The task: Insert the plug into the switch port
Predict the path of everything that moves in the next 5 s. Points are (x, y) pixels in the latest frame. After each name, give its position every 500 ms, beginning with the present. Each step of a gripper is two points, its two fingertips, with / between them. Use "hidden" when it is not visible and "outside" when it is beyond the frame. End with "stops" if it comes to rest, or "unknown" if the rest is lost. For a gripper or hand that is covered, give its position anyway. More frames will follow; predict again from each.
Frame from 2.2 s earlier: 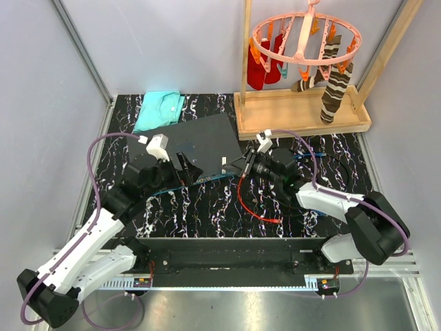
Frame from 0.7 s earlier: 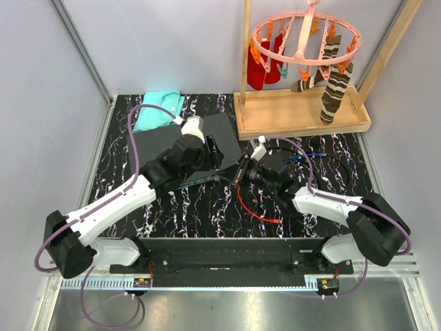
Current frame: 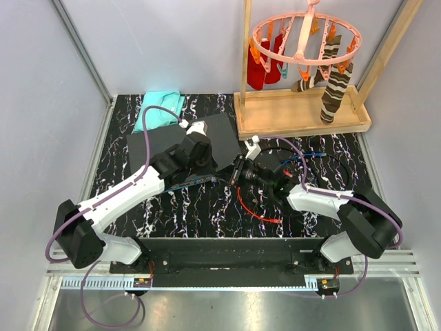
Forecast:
small silver plug: (213, 172) (203, 172) (199, 170) (197, 170) hidden hidden hidden hidden hidden hidden hidden
left gripper: (216, 168)/(211, 172) (205, 169)/(201, 173) (201, 166)/(196, 170) (200, 166)/(195, 170) (198, 166)/(194, 170) (198, 166)/(193, 170) (197, 165)/(192, 170) (193, 158)/(181, 167) (170, 169)/(141, 176) (167, 172)/(124, 177) (167, 172)/(123, 177)
right gripper: (213, 174)/(215, 178) (207, 178)/(212, 185) (208, 186)/(202, 192) (202, 179)/(197, 184) (197, 177)/(192, 181) (195, 175)/(190, 179) (193, 173)/(189, 177) (198, 181)/(194, 183) (202, 189)/(197, 191) (198, 189)/(193, 190) (194, 188)/(189, 189)

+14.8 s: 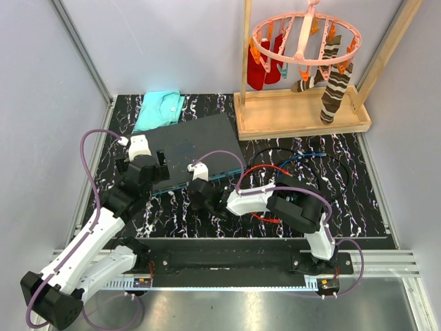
dark grey network switch: (185, 154) (186, 153) (186, 151) (186, 150) (187, 149) (187, 149) (187, 149) (187, 149) (188, 153) (193, 165) (195, 169)
folded teal cloth: (160, 111) (160, 109) (161, 108) (162, 107) (163, 106) (163, 105) (163, 105) (163, 105) (161, 109) (155, 122) (152, 126)
red cable: (260, 192) (260, 192) (260, 192) (260, 192) (260, 192) (260, 192) (260, 192) (260, 192) (261, 193) (267, 198) (269, 200)
left gripper: (167, 172)/(123, 177) (166, 171)/(122, 176) (165, 171)/(121, 175) (165, 170)/(120, 175) (164, 170)/(120, 175) (170, 156)/(127, 160) (161, 119)/(135, 126) (152, 112)/(131, 122) (145, 124)/(127, 134) (148, 137)/(129, 149) (175, 138)/(152, 145)
right gripper: (192, 183)/(188, 186) (191, 181)/(187, 184) (190, 179)/(186, 182) (190, 177)/(186, 179) (189, 175)/(185, 178) (200, 168)/(200, 184) (203, 177)/(206, 198) (203, 183)/(209, 206) (204, 186)/(209, 208) (207, 185)/(213, 207) (212, 186)/(217, 209)

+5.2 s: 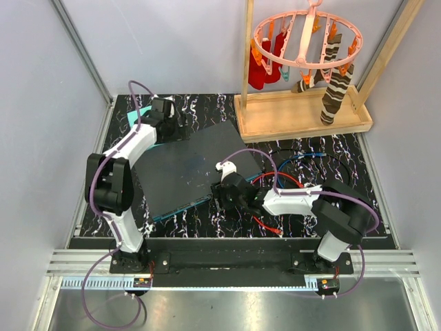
red cable: (269, 200) (269, 200) (269, 200) (269, 200) (269, 200) (269, 200) (269, 200) (269, 200) (269, 200) (276, 197) (285, 193)
left gripper: (186, 137)/(163, 141) (188, 142)/(161, 147) (188, 142)/(161, 146) (188, 142)/(161, 146) (188, 142)/(161, 146) (189, 141)/(161, 146) (191, 143)/(162, 149) (184, 170)/(156, 172) (185, 168)/(157, 171) (186, 167)/(159, 170) (194, 159)/(173, 165)
right gripper: (213, 187)/(218, 210) (211, 186)/(216, 205) (209, 188)/(213, 204) (206, 191)/(211, 207) (200, 193)/(207, 207) (215, 179)/(220, 194) (250, 156)/(250, 175) (258, 170)/(270, 180) (265, 166)/(278, 177) (270, 165)/(279, 173) (269, 160)/(275, 167)

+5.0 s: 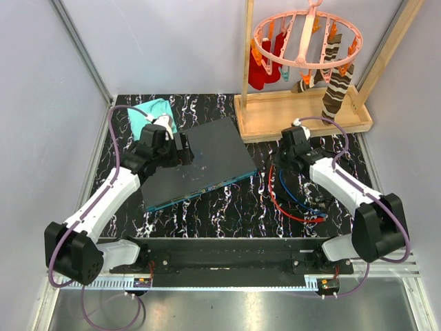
red cable: (287, 193) (266, 191) (249, 179) (235, 173) (205, 161) (200, 180) (203, 178) (204, 176) (203, 177) (204, 184) (208, 190)
left gripper: (192, 160)/(171, 165) (213, 148)/(195, 157) (223, 148)/(211, 154) (223, 148)/(216, 153) (194, 140)/(188, 147) (192, 161)/(185, 168) (195, 159)/(189, 166) (195, 159)/(189, 165) (192, 162)/(186, 168) (191, 166)/(185, 173) (192, 172)/(186, 179)
right gripper: (272, 159)/(278, 166) (244, 171)/(246, 175) (230, 165)/(233, 170) (221, 166)/(226, 171) (223, 167)/(239, 178) (227, 165)/(241, 176) (233, 178)/(241, 196) (238, 182)/(245, 202) (249, 175)/(257, 192) (268, 164)/(275, 175) (253, 172)/(256, 184)

